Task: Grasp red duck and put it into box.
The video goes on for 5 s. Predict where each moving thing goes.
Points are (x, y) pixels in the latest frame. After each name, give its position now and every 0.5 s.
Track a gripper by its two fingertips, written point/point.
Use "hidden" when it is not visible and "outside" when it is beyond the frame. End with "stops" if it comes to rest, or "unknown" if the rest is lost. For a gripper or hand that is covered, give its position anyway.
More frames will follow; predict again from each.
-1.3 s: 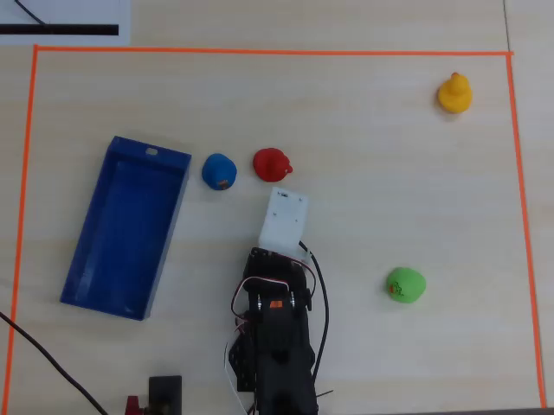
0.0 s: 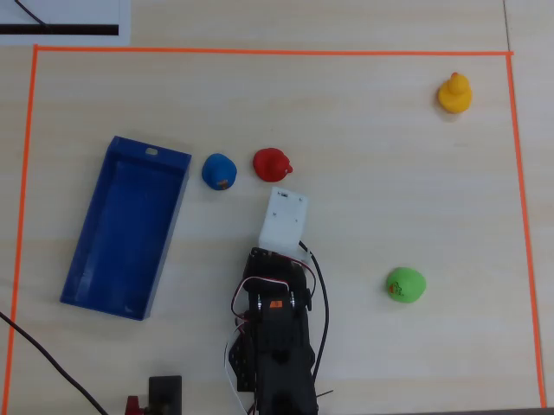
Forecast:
red duck: (272, 164) (272, 164) (272, 164) (272, 164) (272, 164) (272, 164) (272, 164) (272, 164) (272, 164) (275, 166) (208, 183)
gripper: (270, 255)/(267, 254) (270, 255)/(267, 254) (270, 255)/(267, 254) (270, 255)/(265, 253) (273, 247)/(253, 240) (295, 172)/(260, 153) (304, 168)/(272, 148) (299, 176)/(268, 156) (291, 173)/(261, 154) (289, 168)/(280, 162) (246, 164)/(241, 160)

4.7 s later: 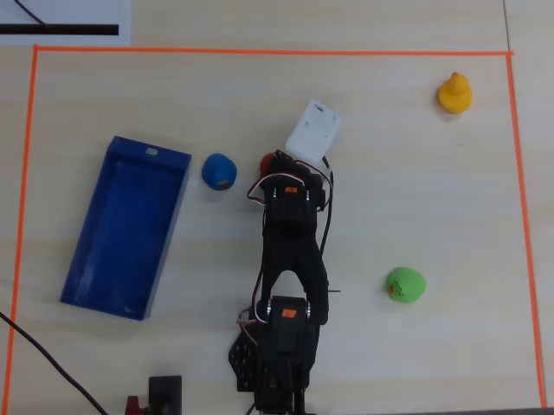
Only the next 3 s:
red duck: (279, 169) (161, 193) hidden hidden (134, 237) stops
gripper: (289, 169)/(285, 166) (177, 191)/(172, 188) (144, 221)/(118, 213) (280, 119)/(280, 119) (287, 220)/(287, 220) (276, 252)/(276, 252) (275, 256)/(274, 255)

